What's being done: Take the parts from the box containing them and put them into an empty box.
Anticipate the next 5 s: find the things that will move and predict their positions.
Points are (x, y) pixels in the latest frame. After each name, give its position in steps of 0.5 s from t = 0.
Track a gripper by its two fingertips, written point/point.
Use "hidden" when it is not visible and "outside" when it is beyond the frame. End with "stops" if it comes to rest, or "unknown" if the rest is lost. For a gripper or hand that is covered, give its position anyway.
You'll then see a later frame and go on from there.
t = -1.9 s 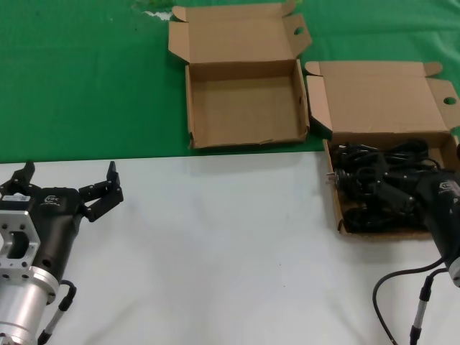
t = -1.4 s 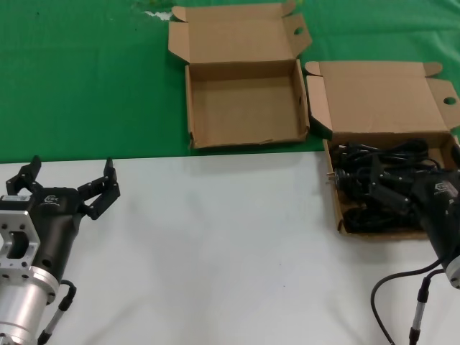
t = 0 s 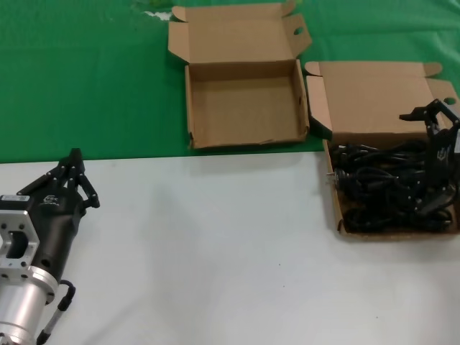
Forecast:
black bundled power cord: (385, 180) (385, 180) (385, 180) (385, 179) (385, 178) (385, 174) (379, 153) (347, 103) (282, 88) (246, 83) (242, 88)
robot's right gripper: (391, 191)/(403, 119) (406, 203)/(397, 134) (412, 202)/(399, 137) (408, 201)/(397, 148) (400, 190)/(394, 161) (401, 182)/(399, 171) (399, 151)/(398, 142) (360, 104)/(360, 95) (291, 89)/(291, 79) (251, 85)/(251, 76) (247, 90)/(246, 82)

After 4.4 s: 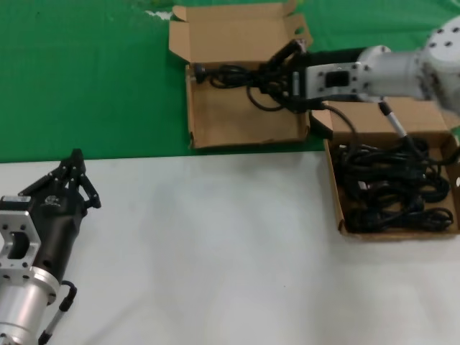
black bundled power cord: (248, 83) (240, 86) (251, 94) (252, 107) stops
robot's left gripper: (74, 150)/(78, 150) (74, 150)/(78, 150) (74, 150)/(78, 150) (74, 150)/(78, 150) (74, 150)/(78, 150) (74, 150)/(78, 150) (72, 150)/(80, 150) (64, 151)/(87, 152) (49, 154)/(100, 155) (36, 159)/(109, 160) (32, 161)/(111, 162)
robot's right gripper: (257, 85)/(256, 75) (246, 89)/(245, 80) (253, 96)/(252, 88) (250, 94)/(249, 82) (254, 95)/(251, 64) (270, 94)/(268, 42) (275, 99)/(276, 32) (267, 117)/(285, 52) (273, 132)/(310, 76) (296, 143)/(349, 101) (333, 152)/(400, 126)

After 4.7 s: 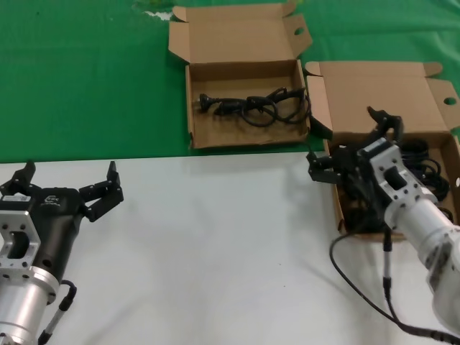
robot's right gripper: (309, 147)/(368, 110) (352, 155)/(423, 136) (378, 157)/(454, 147) stops

